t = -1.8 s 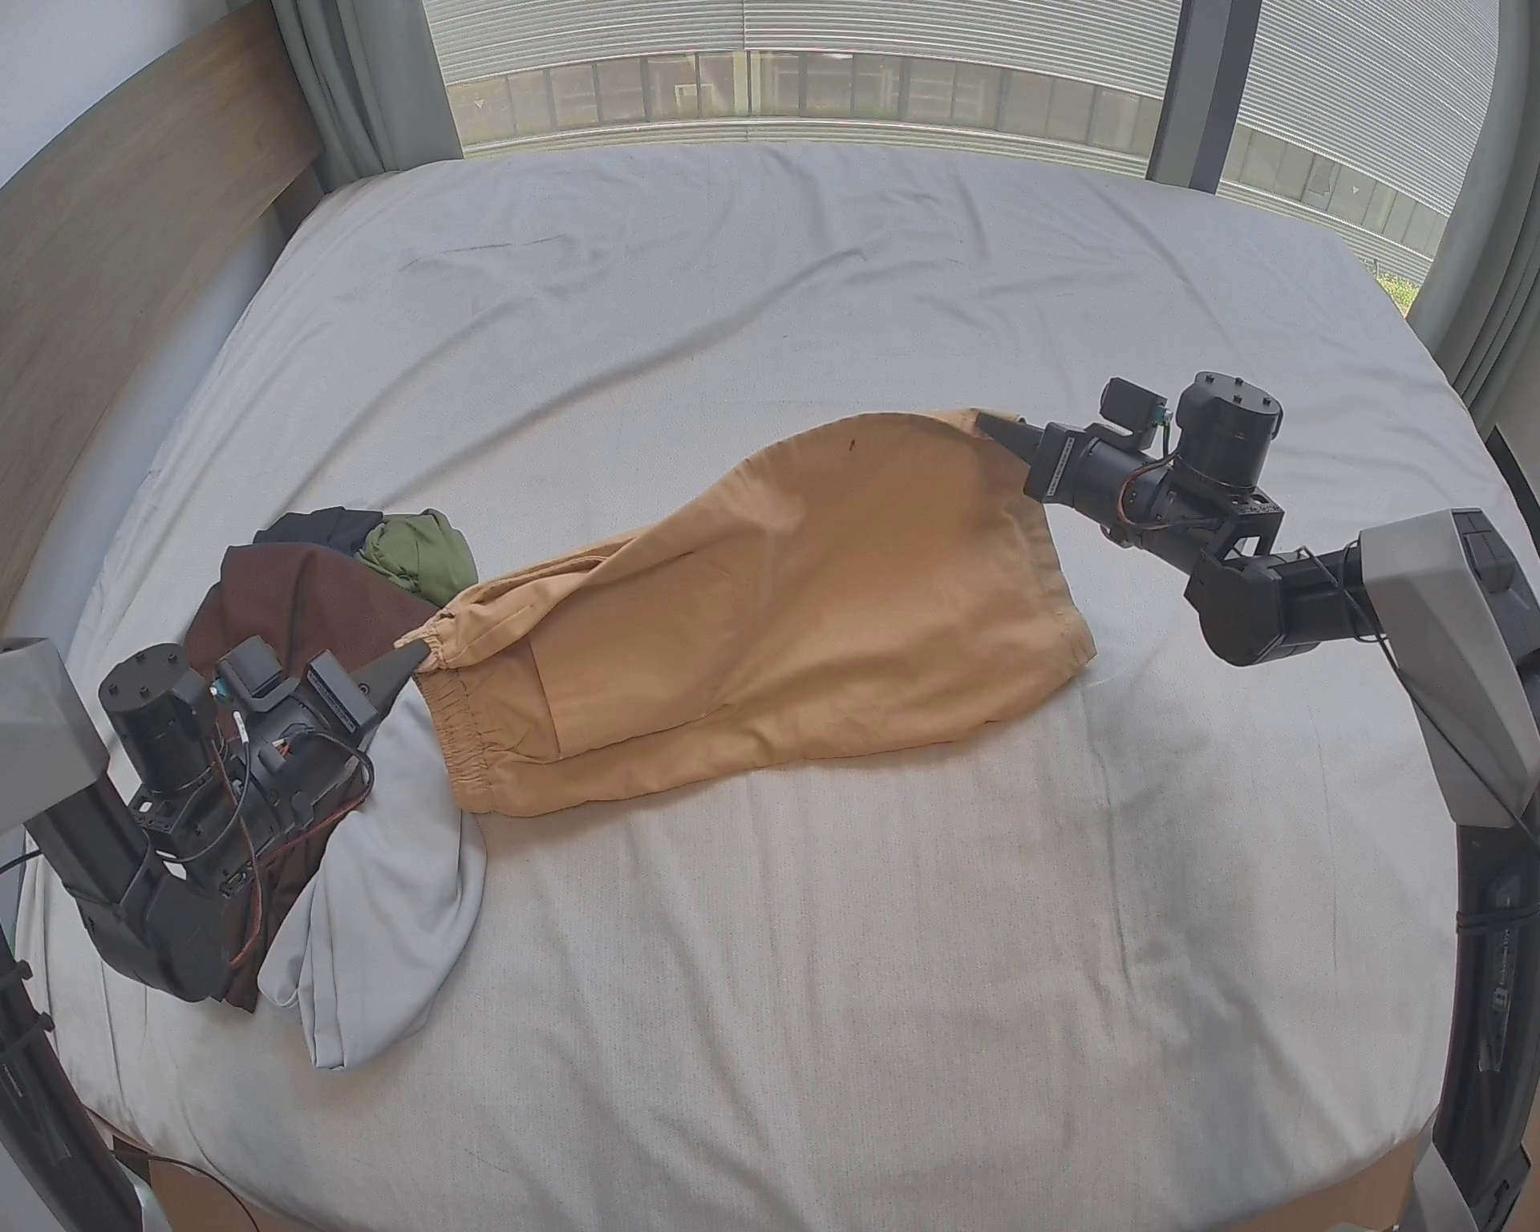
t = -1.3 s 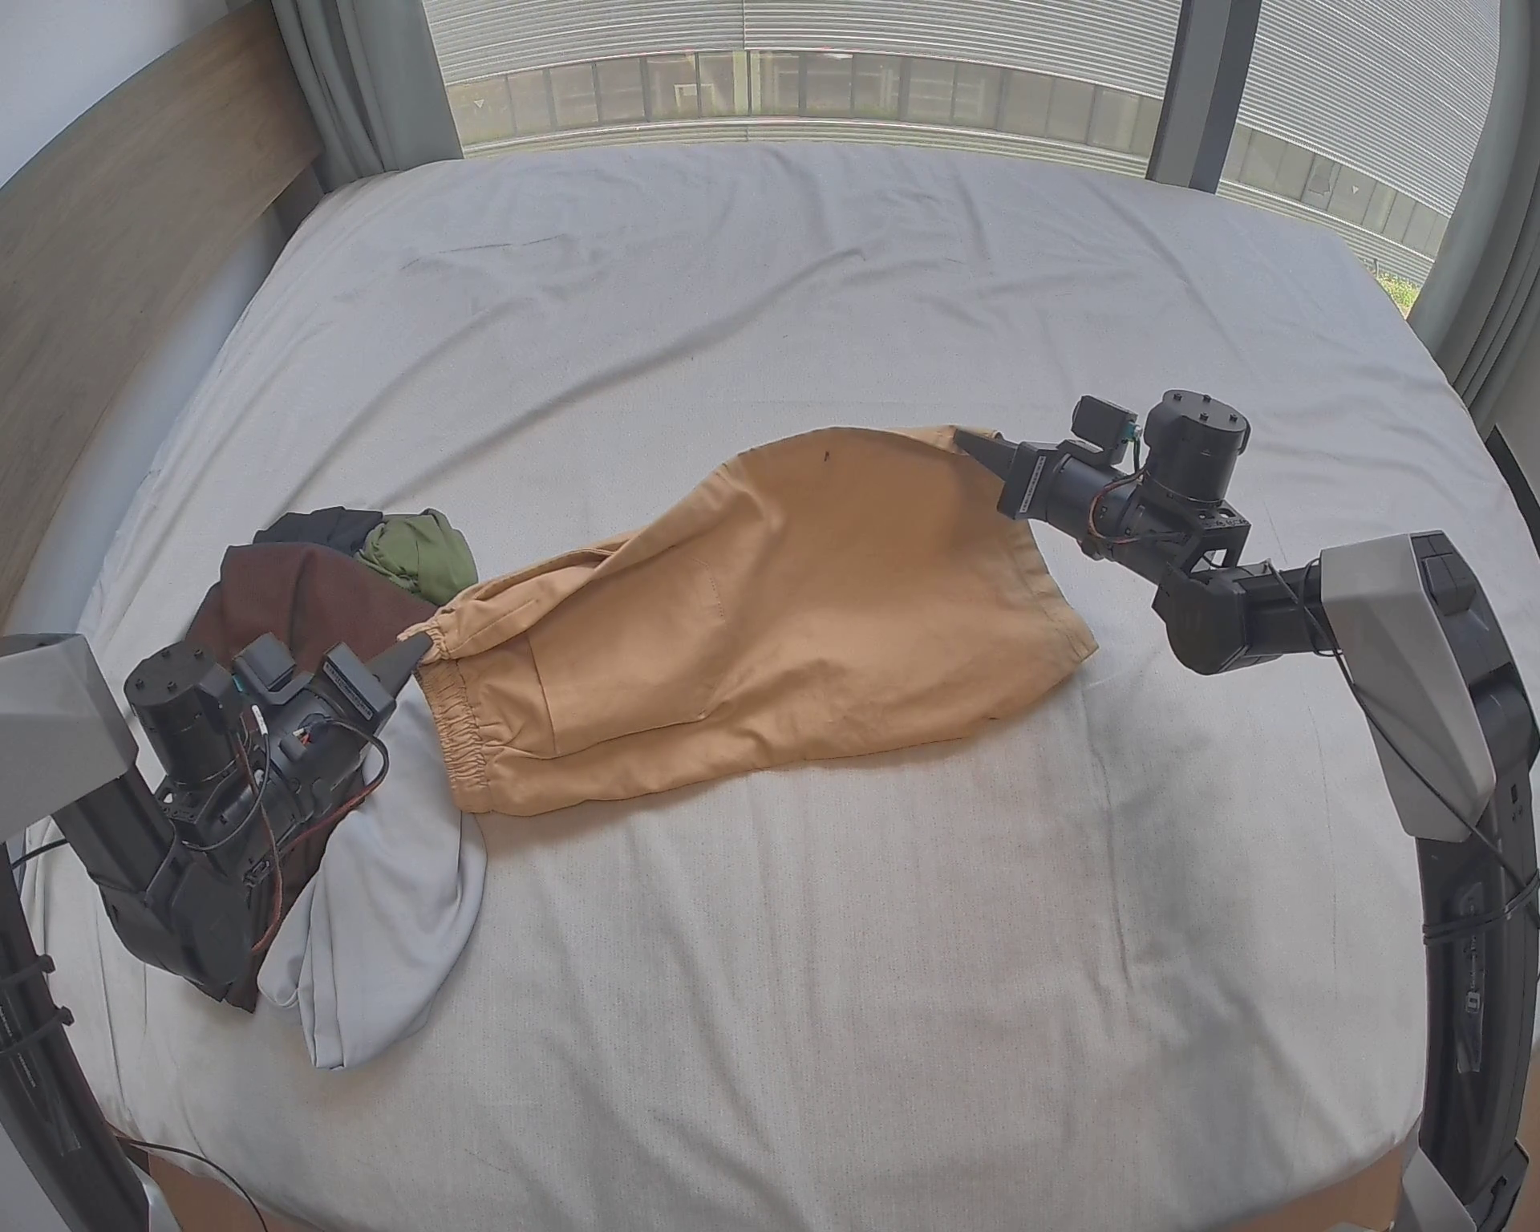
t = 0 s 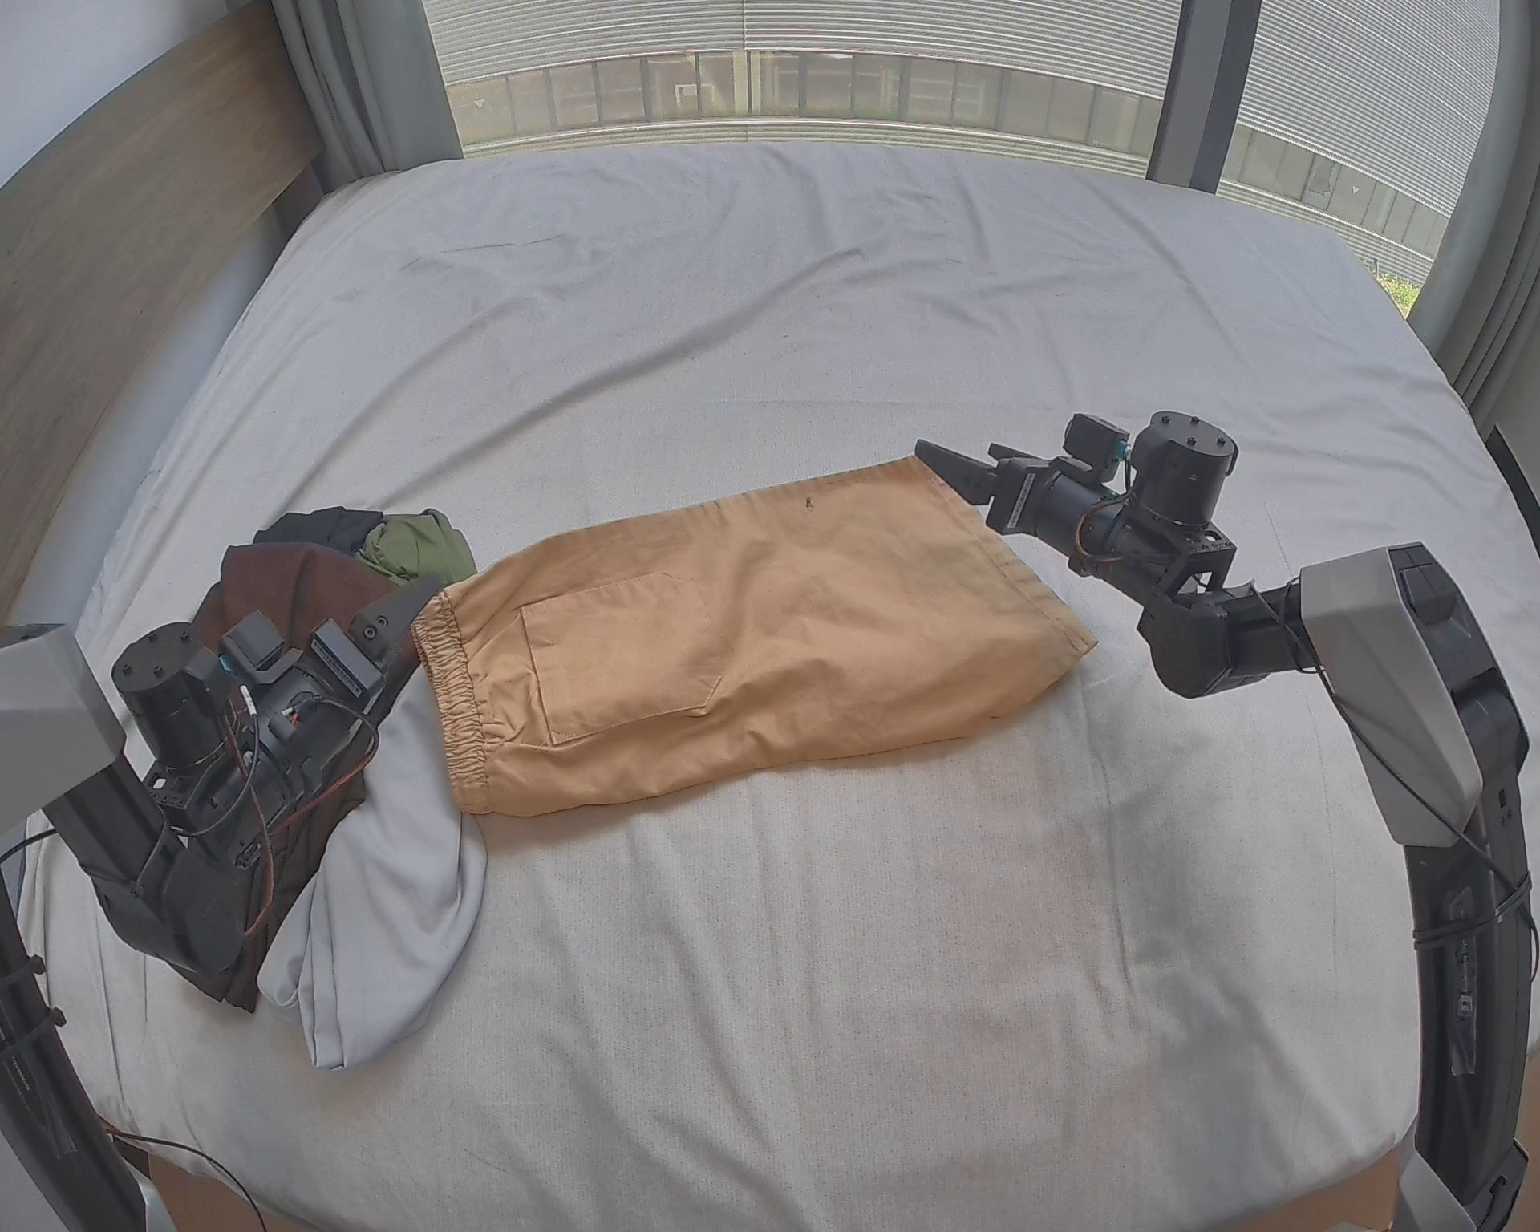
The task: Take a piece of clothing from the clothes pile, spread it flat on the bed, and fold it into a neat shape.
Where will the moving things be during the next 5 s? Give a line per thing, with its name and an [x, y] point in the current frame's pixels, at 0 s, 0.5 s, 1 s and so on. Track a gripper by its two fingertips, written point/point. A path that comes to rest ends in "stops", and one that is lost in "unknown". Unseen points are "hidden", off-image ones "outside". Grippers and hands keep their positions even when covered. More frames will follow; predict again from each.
tan shorts: [753, 635] [753, 635] [753, 635] [753, 635] [753, 635] [753, 635] [753, 635] [753, 635] [753, 637] [776, 670] [809, 719]
robot's left gripper: [393, 645]/[434, 581] [415, 634]/[458, 570] [445, 665]/[507, 625] [459, 701]/[532, 676] stops
robot's right gripper: [923, 438]/[995, 442] [885, 554]/[962, 544] [900, 616]/[975, 611] [907, 701]/[982, 697] [925, 737]/[999, 735] [918, 734]/[992, 735] [892, 693]/[960, 702] [863, 679]/[930, 688] [892, 689]/[903, 691] [897, 724]/[901, 724] [939, 789]/[944, 788]

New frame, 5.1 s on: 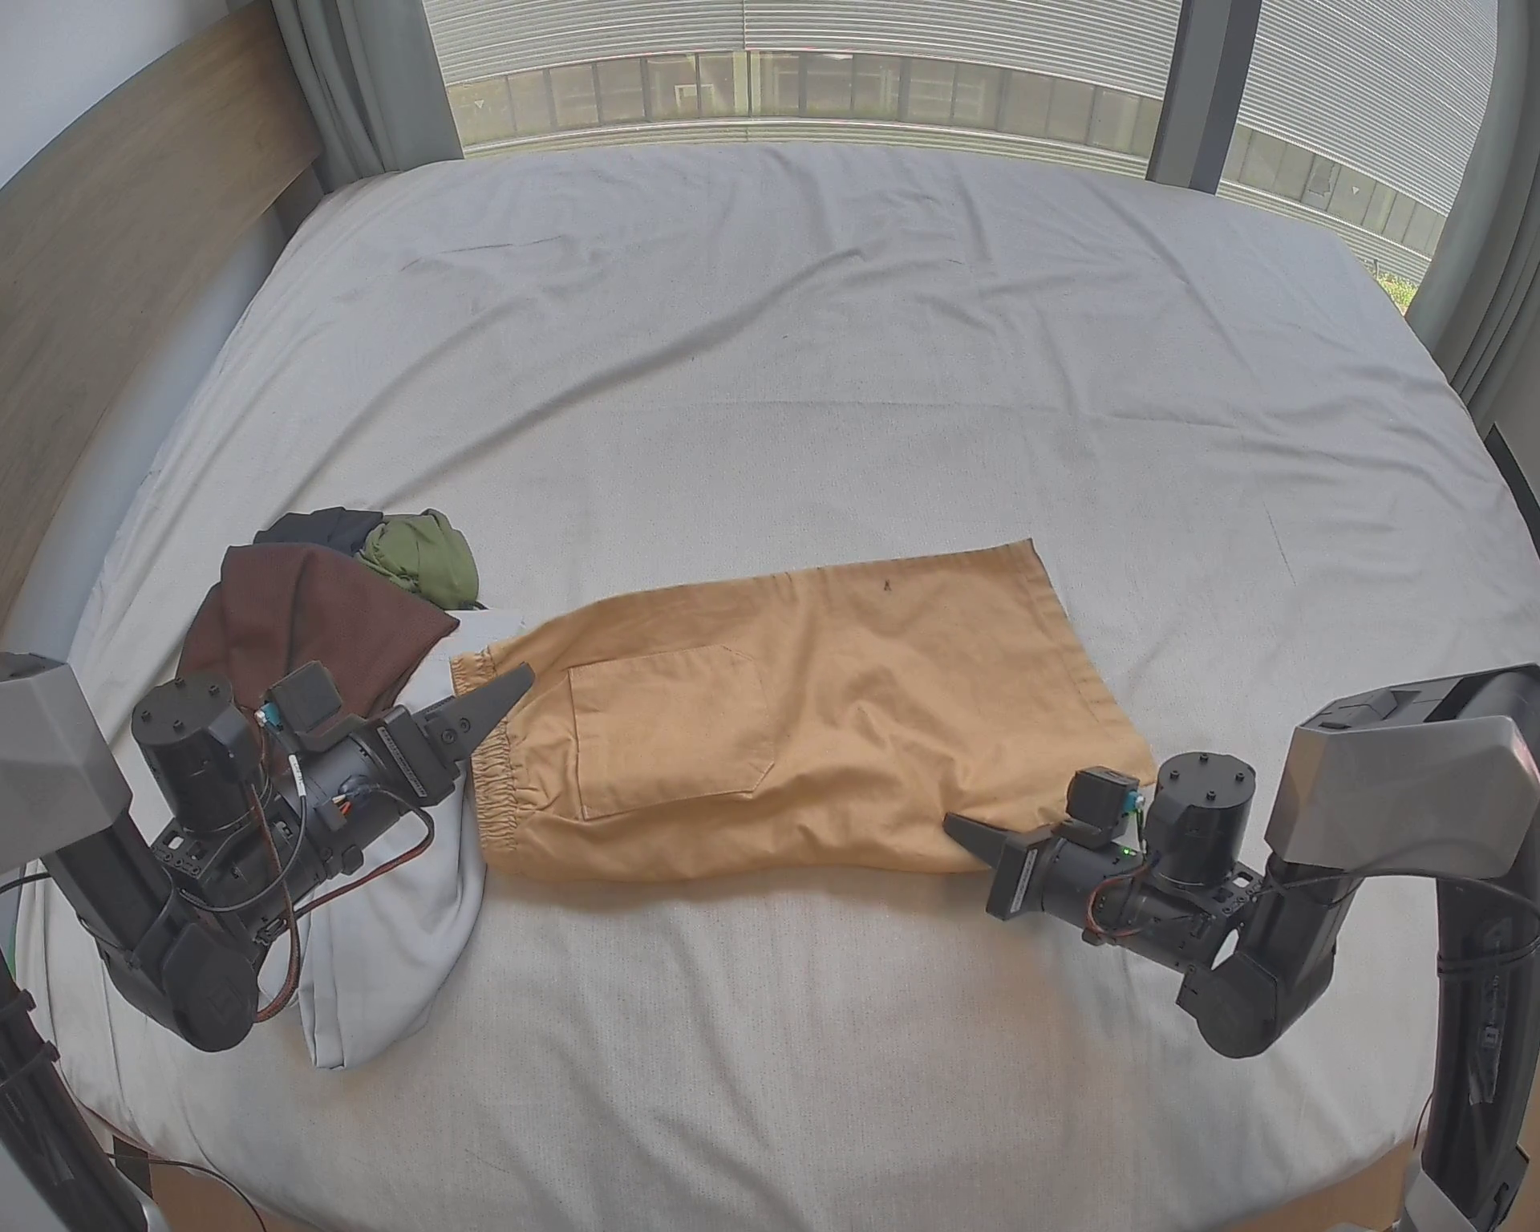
tan shorts: [816, 729] [857, 798] [869, 826] stops
robot's left gripper: [455, 700]/[526, 674] [455, 699]/[527, 672] [456, 700]/[527, 673] [456, 700]/[528, 673] [459, 707]/[531, 681] [469, 741]/[539, 717] [488, 792]/[558, 770] [519, 792]/[589, 766] [531, 804]/[604, 776] [526, 796]/[596, 762] [519, 869]/[591, 836]
robot's right gripper: [950, 813]/[955, 812] [1006, 905]/[1010, 902] [1013, 935]/[1030, 928] [924, 1045]/[1008, 989] [832, 1088]/[907, 1004] [849, 926]/[928, 852] [906, 848]/[983, 793] stops

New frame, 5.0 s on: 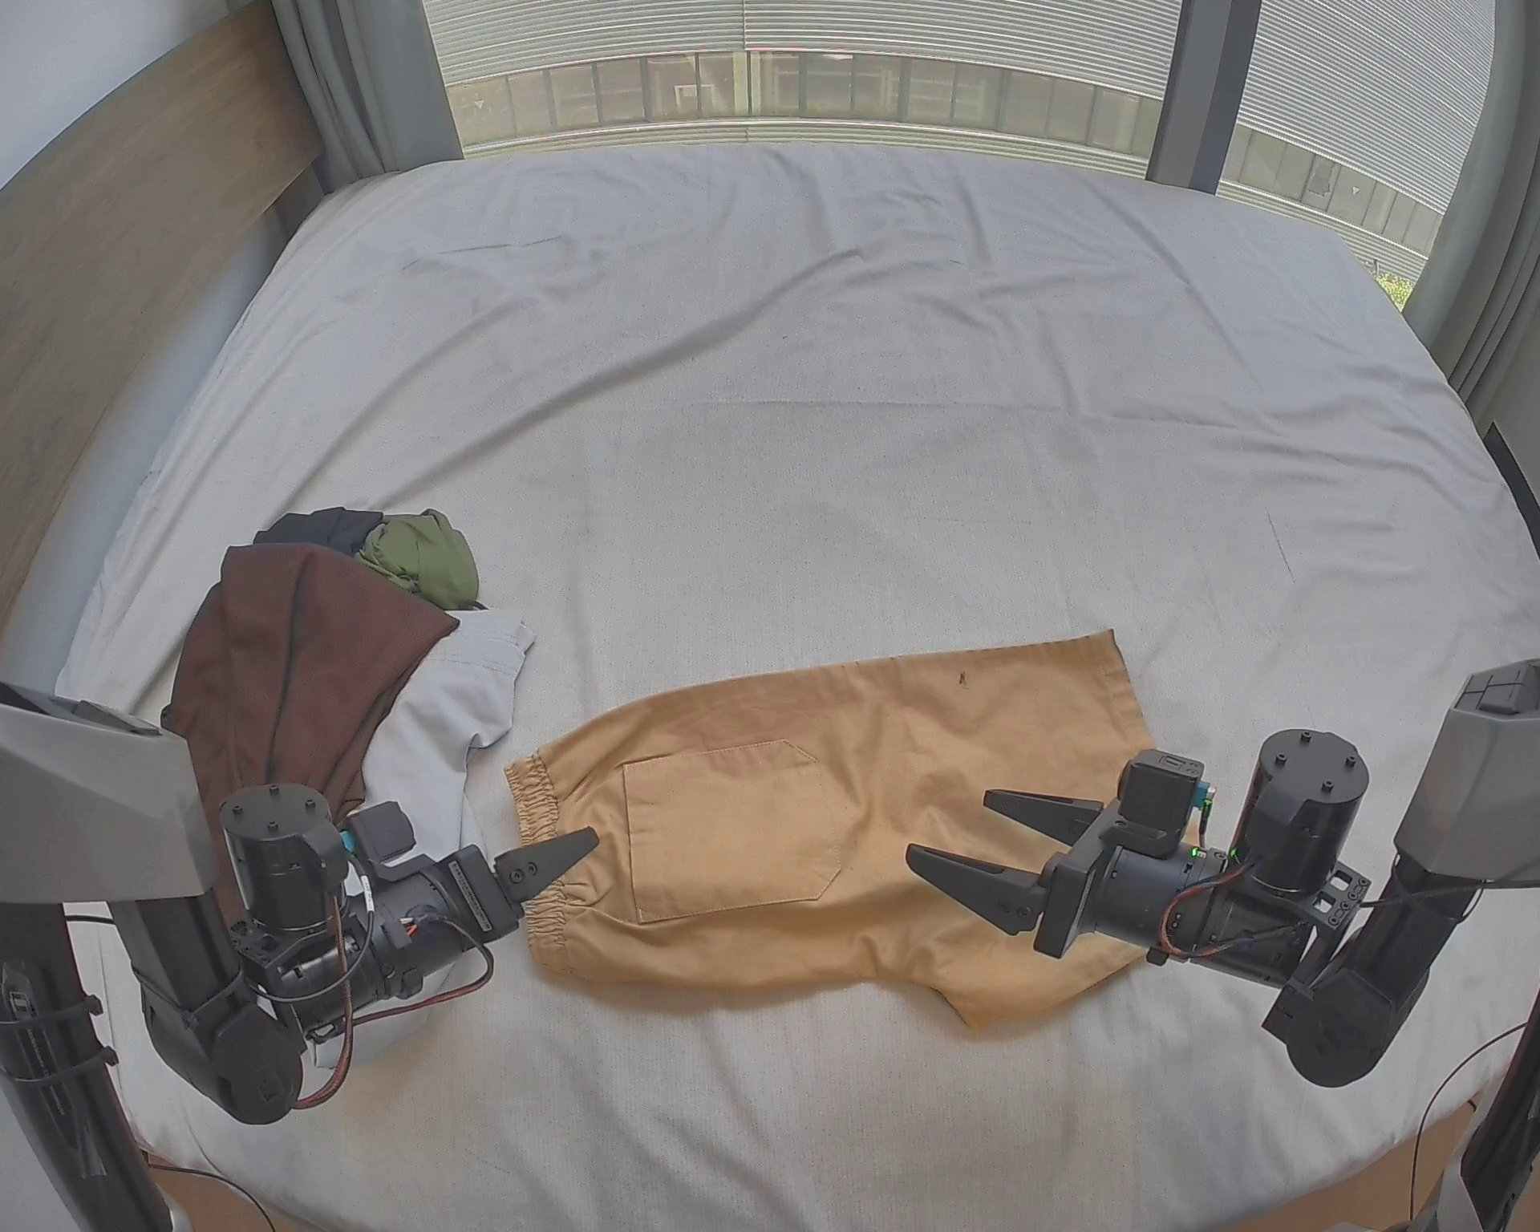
tan shorts: [869, 830] [869, 830] [869, 830] [869, 830] [869, 830] [864, 826] [841, 817] [803, 809] [755, 811] [740, 814] [782, 814]
robot's left gripper: [519, 869]/[591, 836] [530, 920]/[604, 889] [569, 939]/[641, 902] [588, 892]/[651, 841] [587, 870]/[649, 817] [609, 848]/[617, 841] [587, 812]/[595, 805] [531, 783]/[537, 776] [476, 768]/[480, 761] [479, 774]/[483, 768] [577, 748]/[583, 742]
robot's right gripper: [914, 844]/[991, 790] [909, 856]/[986, 801] [906, 861]/[985, 805] [904, 866]/[983, 809] [903, 872]/[981, 814] [902, 873]/[981, 815] [906, 870]/[984, 813] [905, 873]/[983, 817] [905, 873]/[984, 817] [902, 873]/[980, 817] [905, 858]/[984, 802]

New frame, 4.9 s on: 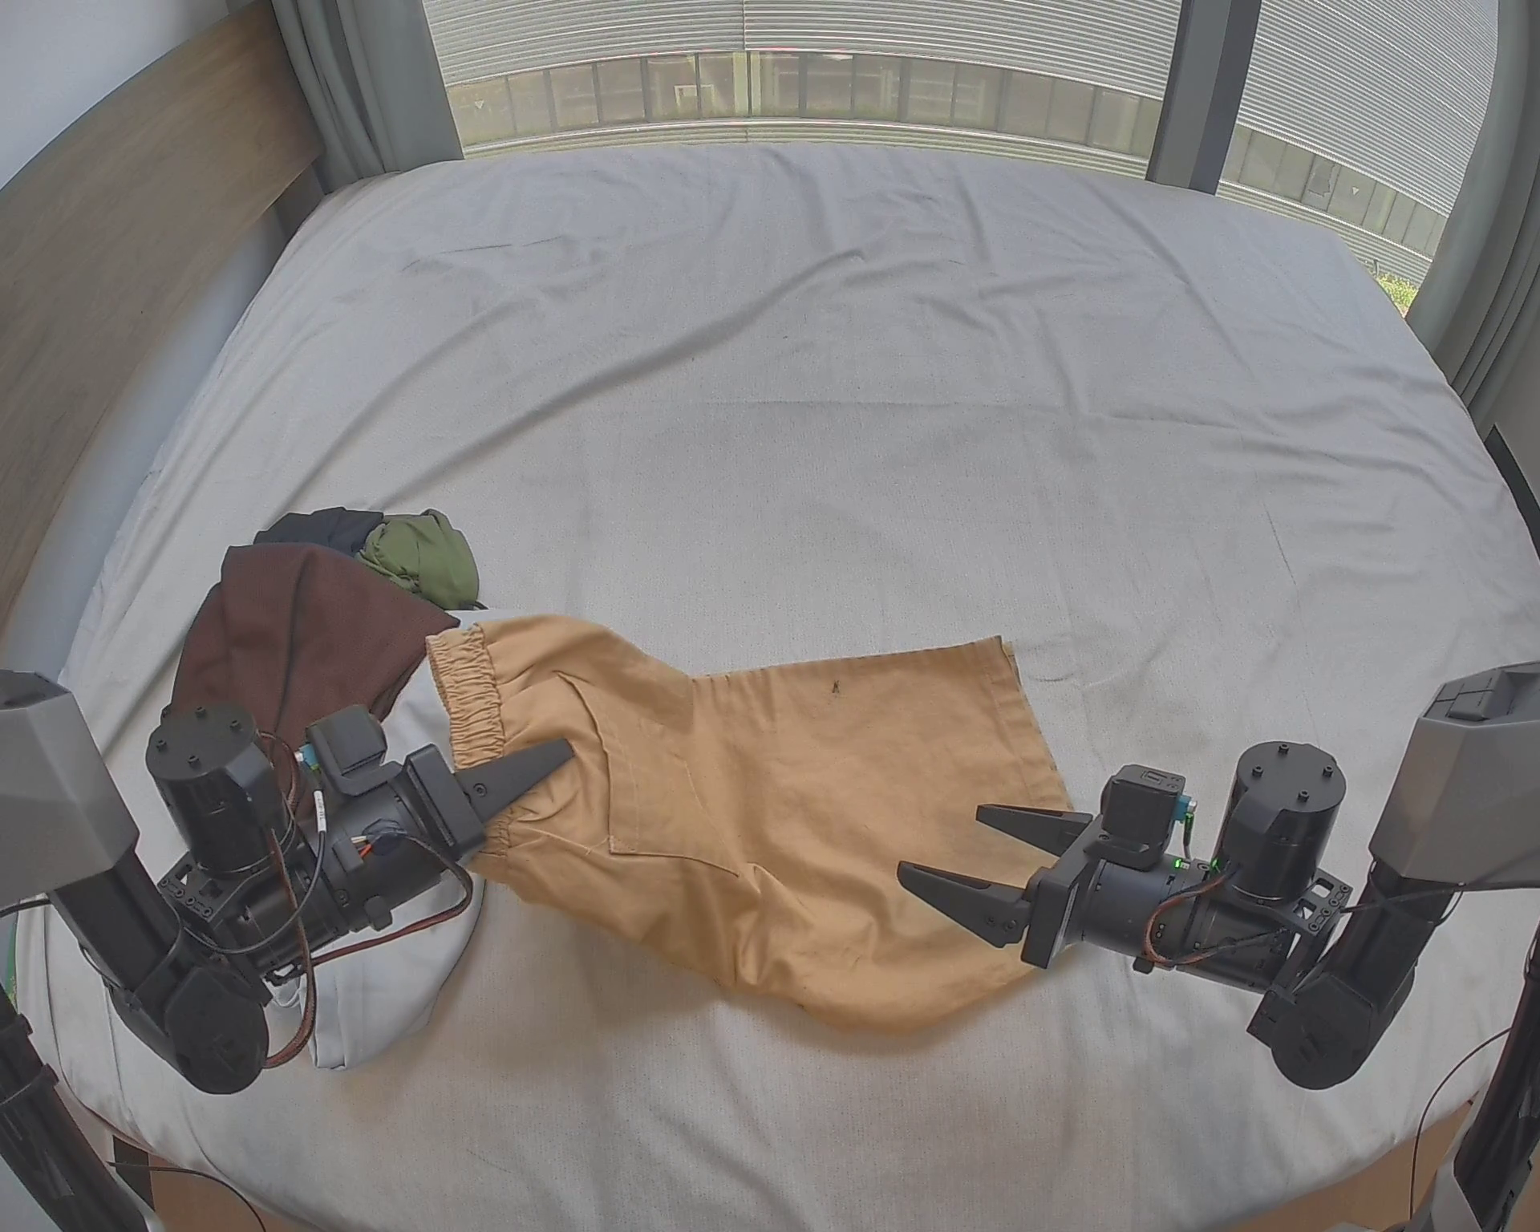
tan shorts: [775, 816] [808, 808] [846, 810] [879, 813] [893, 822] [906, 830] stops
robot's left gripper: [558, 755]/[564, 749] [632, 750]/[638, 744] [719, 724]/[727, 720] [822, 765]/[831, 762] [862, 782]/[872, 779] [840, 795]/[906, 775] [841, 785]/[922, 760] [733, 775]/[812, 750] [557, 730]/[634, 740] [496, 791]/[579, 840] [497, 822]/[580, 881]
robot's right gripper: [904, 861]/[983, 806] [921, 831]/[999, 779] [941, 764]/[1021, 721] [966, 684]/[1046, 655] [978, 657]/[1058, 631] [978, 658]/[1058, 631] [980, 662]/[1060, 636] [972, 679]/[1052, 650] [958, 729]/[1039, 694] [977, 824]/[1059, 778] [1030, 872]/[1111, 827]

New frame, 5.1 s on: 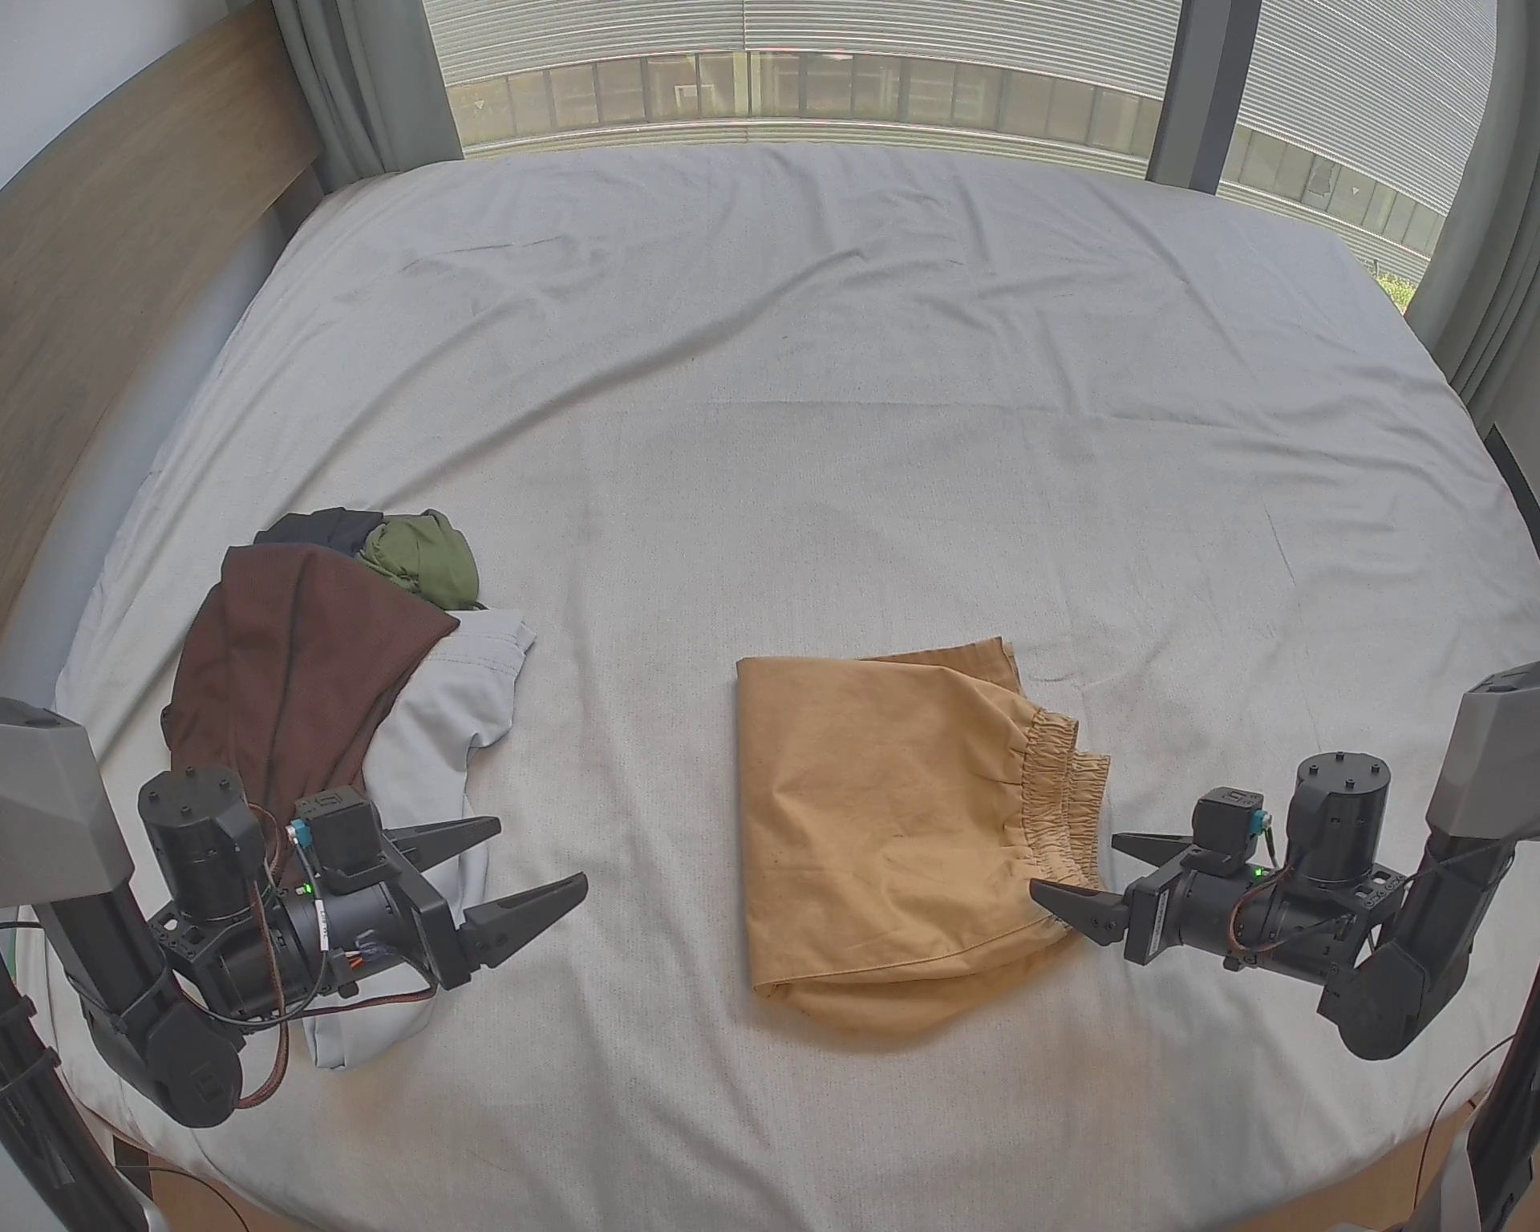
tan shorts: [914, 835] [914, 835] [914, 835] [914, 835] [911, 832] [900, 823] [890, 811] [878, 796] [866, 748] [854, 684] [847, 600]
robot's left gripper: [498, 823]/[581, 882] [499, 825]/[582, 885] [501, 827]/[584, 888] [500, 828]/[583, 889] [497, 830]/[580, 891] [495, 828]/[577, 888] [477, 808]/[563, 881] [462, 790]/[550, 868] [461, 793]/[549, 871] stops
robot's right gripper: [1036, 876]/[1117, 833] [1029, 918]/[1108, 879] [1001, 930]/[1076, 905] [985, 911]/[1058, 889] [1000, 912]/[1036, 901] [981, 876]/[995, 872] [962, 840]/[976, 835] [937, 801]/[950, 795] [932, 705]/[945, 701] [921, 612]/[933, 612] [901, 478]/[913, 484]

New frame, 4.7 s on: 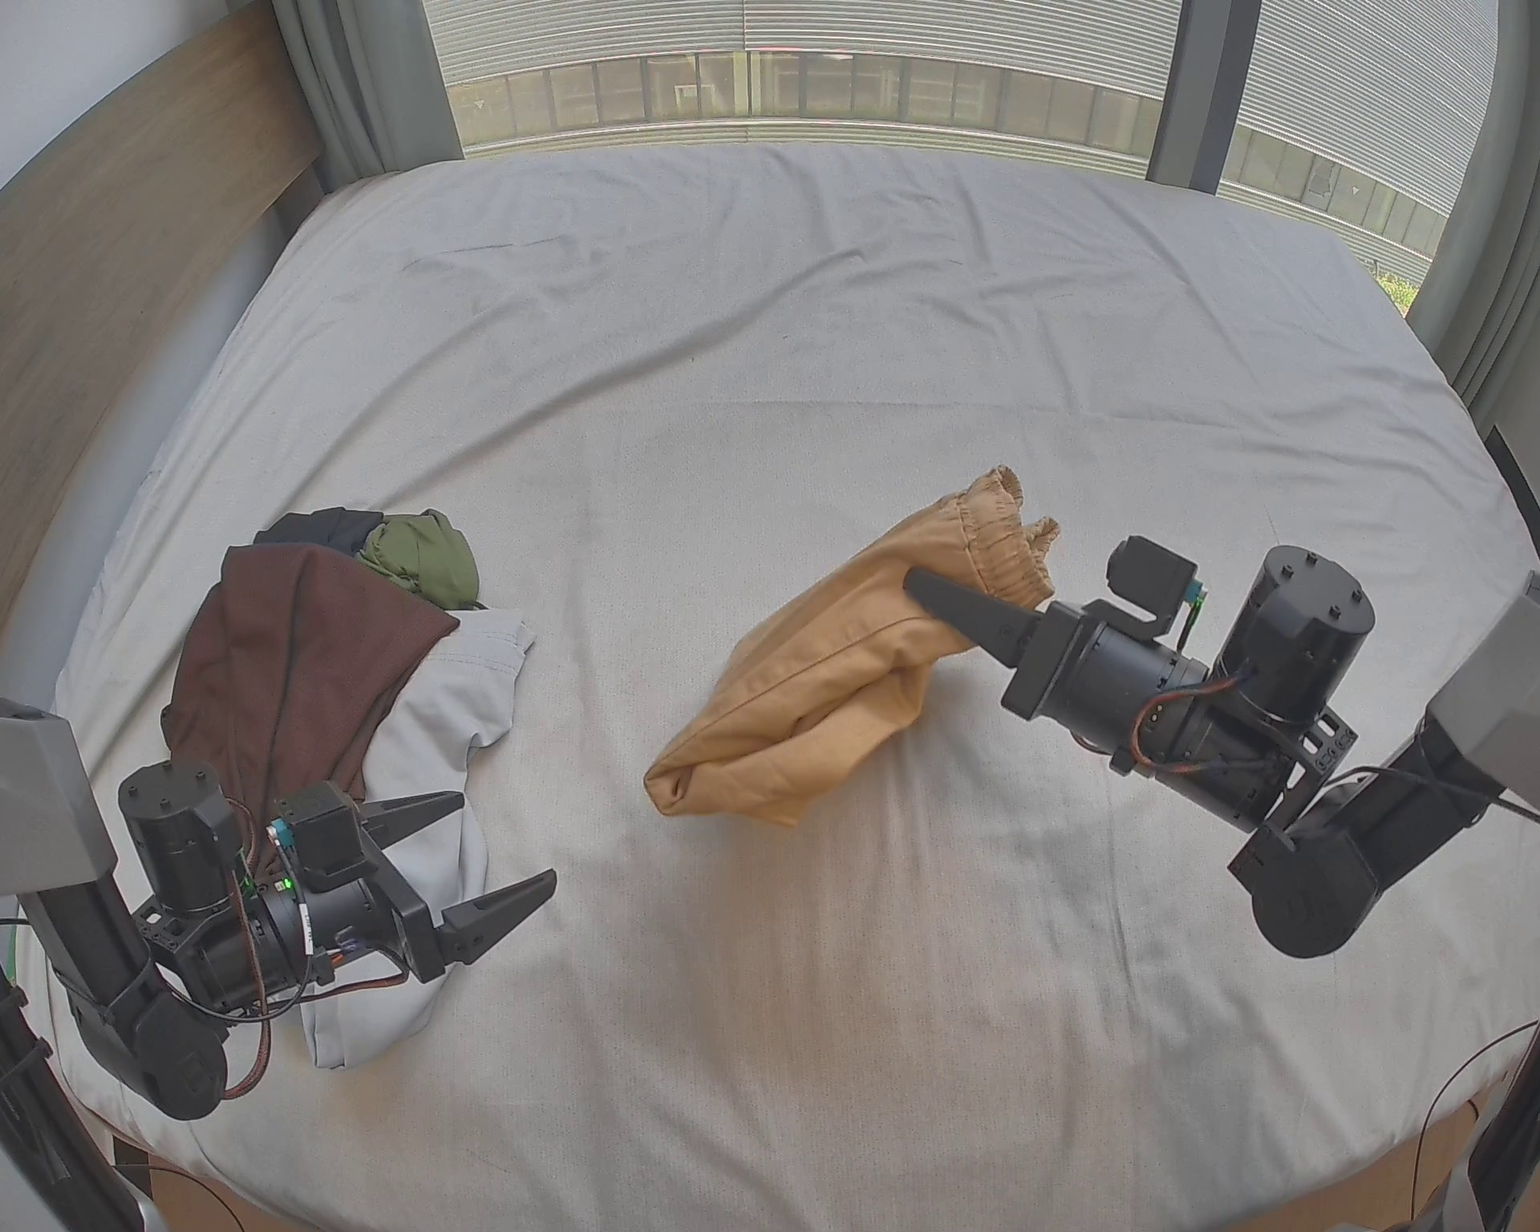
tan shorts: [849, 654] [845, 564] [840, 474] [835, 462] [828, 397] [841, 452] [841, 551] [858, 572] [863, 579] stops
robot's left gripper: [462, 798]/[549, 877] [465, 807]/[552, 886] [466, 812]/[553, 891] [468, 817]/[555, 896] [469, 822]/[556, 902] stops
robot's right gripper: [915, 567]/[927, 569] [907, 424]/[918, 433] [898, 386]/[909, 395] [892, 382]/[903, 391] [885, 313]/[896, 323] [887, 386]/[897, 393] [915, 550]/[925, 555] [937, 598]/[948, 602] [912, 636]/[976, 646] [913, 729]/[984, 724] [791, 725]/[872, 692]

